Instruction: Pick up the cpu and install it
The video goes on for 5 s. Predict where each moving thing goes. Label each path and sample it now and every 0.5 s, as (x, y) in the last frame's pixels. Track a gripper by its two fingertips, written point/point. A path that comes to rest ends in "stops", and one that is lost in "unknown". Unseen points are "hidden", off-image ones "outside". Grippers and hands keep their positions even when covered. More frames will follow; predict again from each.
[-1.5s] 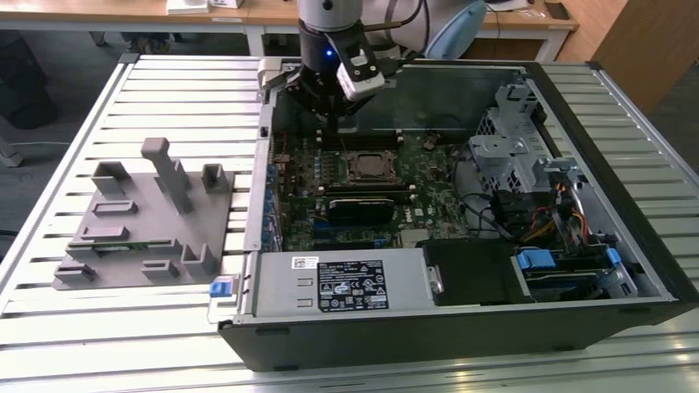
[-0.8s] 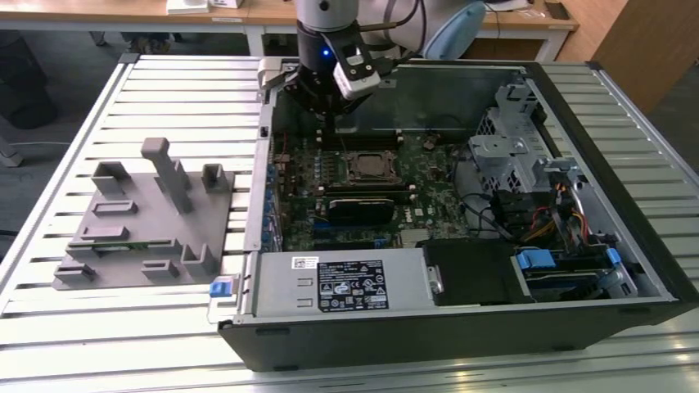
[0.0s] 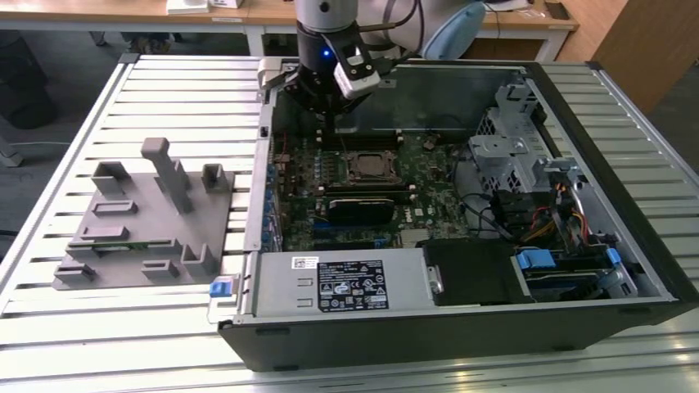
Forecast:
metal CPU socket lever: (342, 142) (342, 142) (342, 142) (343, 142) (343, 142) (350, 143) (357, 143) (364, 144) stops
gripper: (331, 136)/(330, 136) (331, 135)/(330, 136) (330, 134)/(330, 134) (330, 133)/(330, 133) (334, 133)/(333, 133) (341, 133)/(341, 133) (350, 133)/(349, 133) (355, 132)/(354, 132) (355, 131)/(355, 131) (359, 132)/(358, 132) (360, 134)/(360, 134)

